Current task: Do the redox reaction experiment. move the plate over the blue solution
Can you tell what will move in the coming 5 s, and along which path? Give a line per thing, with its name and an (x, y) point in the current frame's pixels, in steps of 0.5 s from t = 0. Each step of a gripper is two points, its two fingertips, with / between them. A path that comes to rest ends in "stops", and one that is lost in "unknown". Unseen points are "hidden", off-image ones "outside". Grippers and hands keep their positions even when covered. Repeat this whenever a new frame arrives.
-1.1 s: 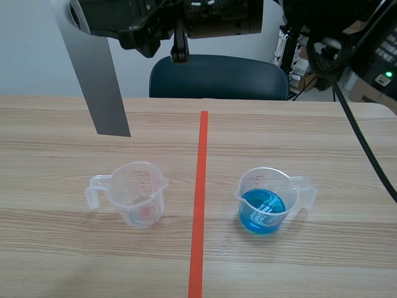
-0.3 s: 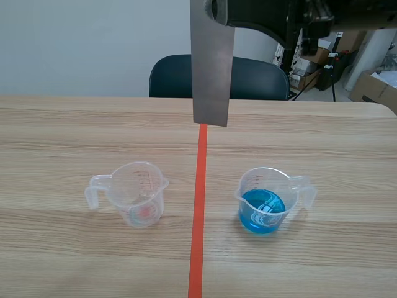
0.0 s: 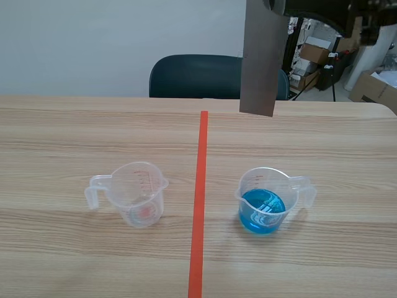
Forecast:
metal plate with orange tab: (264, 40) (323, 63) (309, 110) (292, 126) (285, 98) (273, 94) (272, 117) (288, 119) (286, 119) (286, 114) (287, 113)
robot's left gripper: outside outside outside outside outside outside outside outside outside outside (28, 126)/(28, 126)
robot's right gripper: outside (336, 23)/(336, 22) (326, 82)/(326, 81) (306, 100)/(306, 100) (302, 52)/(302, 52) (268, 55)/(268, 55) (273, 89)/(273, 88) (303, 87)/(303, 87) (300, 97)/(300, 96) (303, 83)/(303, 82) (303, 84)/(303, 84)

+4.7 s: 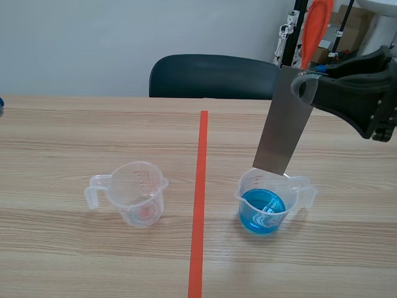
robot's left gripper: outside (53, 116)/(53, 116) (130, 118)/(130, 118) (174, 141)/(174, 141) (192, 143)/(192, 143) (196, 146)/(196, 146) (201, 145)/(201, 145) (204, 147)/(204, 147) stops

